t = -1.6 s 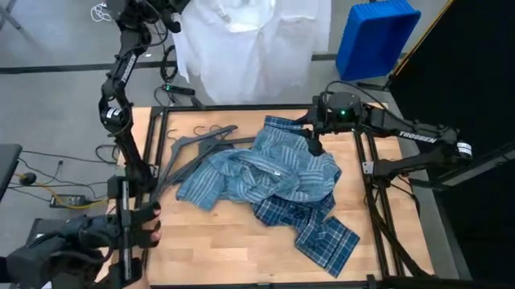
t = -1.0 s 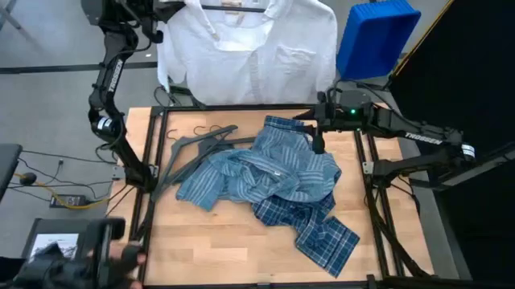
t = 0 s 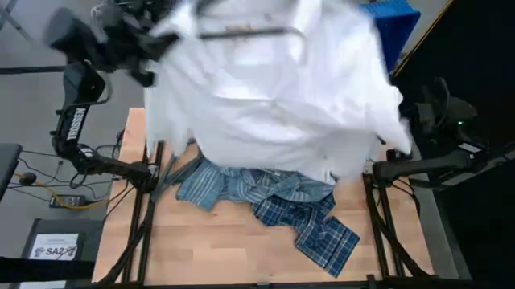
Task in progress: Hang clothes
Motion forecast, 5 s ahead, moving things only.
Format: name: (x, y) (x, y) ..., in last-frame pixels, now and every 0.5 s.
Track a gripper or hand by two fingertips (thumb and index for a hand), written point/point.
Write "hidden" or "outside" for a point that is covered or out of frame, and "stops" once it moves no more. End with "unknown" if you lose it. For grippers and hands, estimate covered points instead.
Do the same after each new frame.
white shirt: (272, 90) (275, 108) (278, 127) (282, 145) (285, 151) (285, 151) (280, 125) (290, 136) (288, 138) (286, 140) (287, 145)
gray hanger: (249, 22) (265, 53) (281, 84) (296, 115) (296, 129) (299, 132) (304, 107) (302, 117) (299, 122) (296, 127) (295, 130)
left gripper: (178, 35)/(178, 38) (204, 63)/(204, 65) (231, 91)/(231, 93) (257, 119)/(257, 120) (262, 132)/(262, 134) (254, 125)/(257, 135) (267, 117)/(272, 136) (278, 111)/(287, 126) (275, 106)/(281, 116) (272, 101)/(275, 107) (262, 103)/(264, 107)
right gripper: (378, 112)/(377, 128) (360, 114)/(356, 128) (342, 115)/(336, 127) (323, 116)/(316, 126) (314, 117)/(309, 124) (315, 121)/(312, 124) (315, 118)/(312, 120) (310, 122)/(307, 124) (306, 128)/(304, 131) (303, 135)/(300, 137) (305, 138)/(303, 140)

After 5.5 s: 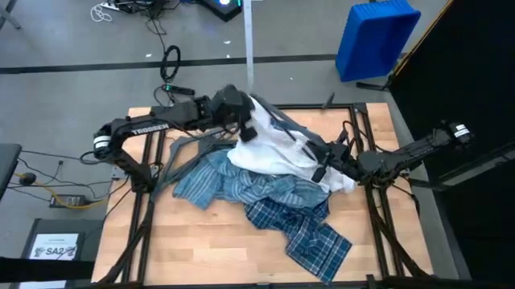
gray hanger: (295, 133) (295, 133) (295, 132) (291, 135) (284, 137) (279, 134) (266, 122) (247, 108) (232, 100) (212, 120) (206, 137)
left gripper: (253, 104)/(253, 108) (253, 114)/(254, 126) (254, 124)/(254, 144) (266, 122)/(266, 144) (279, 119)/(278, 137) (276, 121)/(276, 129) (255, 114)/(255, 117) (228, 107)/(229, 111) (204, 109)/(204, 112) (190, 134)/(190, 137) (187, 154)/(189, 157)
right gripper: (308, 141)/(306, 144) (307, 139)/(304, 142) (305, 137)/(302, 140) (301, 139)/(299, 141) (298, 140)/(296, 143) (299, 136)/(296, 142) (304, 127)/(297, 138) (307, 120)/(299, 133) (307, 118)/(299, 129) stops

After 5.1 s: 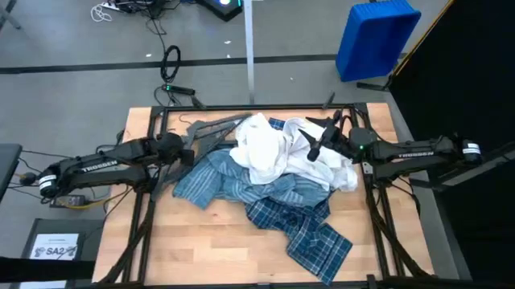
gray hanger: (205, 140) (205, 140) (205, 140) (206, 139) (214, 134) (230, 98) (239, 41) hidden (264, 2) (262, 2) (252, 2)
left gripper: (188, 157)/(189, 160) (190, 158)/(193, 160) (192, 158)/(196, 161) (194, 157)/(198, 160) (196, 149)/(200, 152) (198, 112)/(201, 115) (196, 49)/(199, 52) (197, 7)/(200, 8) (215, 0)/(218, 0) (208, 4)/(226, 7) (179, 33)/(197, 43)
hand on the left: outside outside outside outside outside outside outside (129, 241)/(170, 234) (152, 227)/(201, 222) (137, 233)/(197, 226) outside

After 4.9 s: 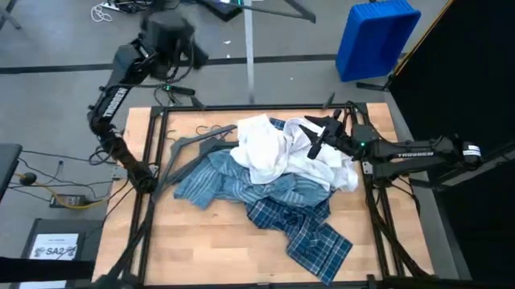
gray hanger: (253, 2) (245, 2) (240, 2) (241, 2) (245, 2) (245, 2) (245, 2) (245, 2) (249, 2) (257, 2) (264, 2)
gray hanger: (189, 155) (189, 155) (189, 155) (189, 155) (189, 155) (200, 133) (216, 96) (222, 59) (235, 23) (253, 6) (260, 6)
left gripper: (179, 19)/(198, 31) (182, 90)/(194, 91) (178, 145)/(189, 138) (174, 149)/(186, 142) (178, 145)/(181, 143) (189, 123)/(192, 122) (208, 88)/(211, 89) (205, 44)/(208, 45) (212, 11)/(216, 12) (229, 0)/(232, 1) (227, 1)/(239, 4)
hand on the left: outside outside outside outside outside outside outside outside (142, 255)/(181, 251) (152, 232)/(198, 223) (155, 246)/(215, 234)

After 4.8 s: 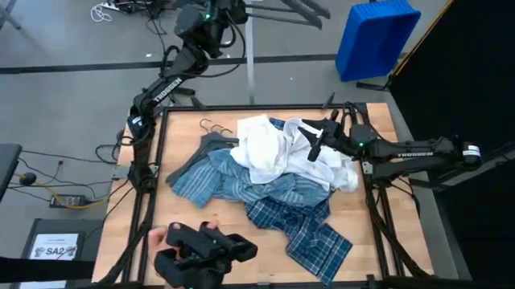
white shirt: (291, 153) (291, 153) (291, 153) (293, 153) (301, 160) (309, 173) (309, 173) (308, 173) stops
gray hanger: (262, 3) (260, 2) (241, 2) (246, 2) stops
gray hanger: (259, 10) (257, 3) (238, 6) (241, 6) (247, 6) stops
gray hanger: (211, 154) (211, 154) (211, 154) (211, 154) (211, 155) (213, 157) (213, 157) (215, 156) (223, 136) (227, 112) (232, 92)
gray hanger: (215, 158) (215, 158) (215, 158) (215, 158) (215, 159) (216, 160) (216, 160) (218, 159) (223, 138) (227, 115) (231, 96)
gray hanger: (220, 161) (220, 161) (220, 161) (220, 161) (220, 162) (221, 164) (221, 163) (220, 162) (223, 140) (226, 118) (230, 100)
light blue striped shirt: (253, 173) (253, 173) (253, 173) (254, 173) (262, 182) (276, 206) (275, 206) (274, 207) (278, 212) stops
dark blue plaid shirt: (299, 210) (299, 210) (299, 210) (300, 211) (311, 216) (327, 225) (326, 226) (325, 226) (328, 228) stops
left gripper: (231, 0)/(234, 2) (224, 8)/(245, 13) (224, 45)/(243, 52) (211, 112)/(223, 114) (208, 145)/(218, 138) (202, 152)/(212, 143) (204, 152)/(212, 145) (207, 150)/(212, 146) (212, 128)/(215, 126) (219, 103)/(222, 103) (220, 85)/(223, 86)
right gripper: (302, 119)/(297, 127) (299, 120)/(294, 128) (278, 128)/(276, 137) (249, 146)/(250, 154) (272, 173)/(275, 176) (286, 194)/(289, 195) (285, 195)/(287, 197) (284, 196)/(286, 197) (286, 198)/(289, 199) stops
hand on the left: (161, 230)/(213, 224) (150, 262)/(217, 243) outside outside outside outside outside outside outside outside outside

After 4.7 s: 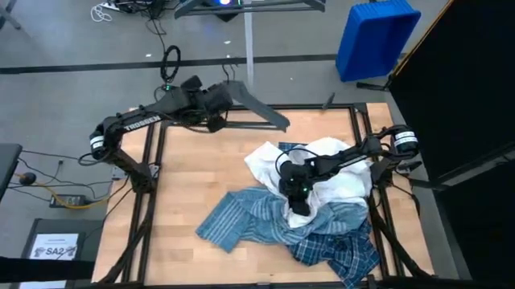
white shirt: (311, 177) (310, 177) (310, 177) (308, 177) (305, 171) (304, 168) stops
gray hanger: (249, 2) (249, 2) (249, 2) (249, 2) (249, 2) (254, 2) (259, 2) (261, 2) stops
gray hanger: (249, 6) (249, 6) (249, 6) (249, 6) (249, 6) (253, 4) (258, 4) (261, 5) stops
gray hanger: (229, 105) (234, 84) (239, 61) (242, 33) (238, 12) (248, 3) (254, 6) (253, 10) stops
gray hanger: (228, 108) (233, 88) (238, 66) (240, 39) (236, 17) (247, 6) (253, 9) (252, 14) stops
gray hanger: (227, 112) (231, 92) (236, 71) (238, 45) (235, 23) (245, 10) (251, 12) (250, 18) stops
light blue striped shirt: (281, 214) (279, 215) (278, 215) (277, 214) (271, 206) (269, 202) stops
dark blue plaid shirt: (329, 230) (329, 230) (328, 230) (327, 230) (322, 225) stops
left gripper: (222, 95)/(224, 96) (219, 78)/(221, 79) (214, 59)/(217, 61) (203, 34)/(206, 35) (195, 13)/(198, 14) (207, 2)/(210, 3) (218, 2)/(222, 2) (221, 4)/(224, 5) stops
right gripper: (288, 199)/(291, 201) (287, 200)/(289, 201) (285, 200)/(288, 201) (283, 199)/(285, 201) (275, 190)/(277, 192) (268, 180)/(271, 185) (268, 177)/(270, 184) (276, 162)/(277, 169) (294, 123)/(292, 130) (313, 84)/(308, 91) (326, 42)/(319, 50)
hand on the left: outside outside outside outside (117, 275)/(163, 265) (135, 259)/(177, 247) (144, 251)/(189, 234) (142, 254)/(193, 236) (143, 256)/(195, 240) (145, 258)/(197, 245) (144, 258)/(196, 246)

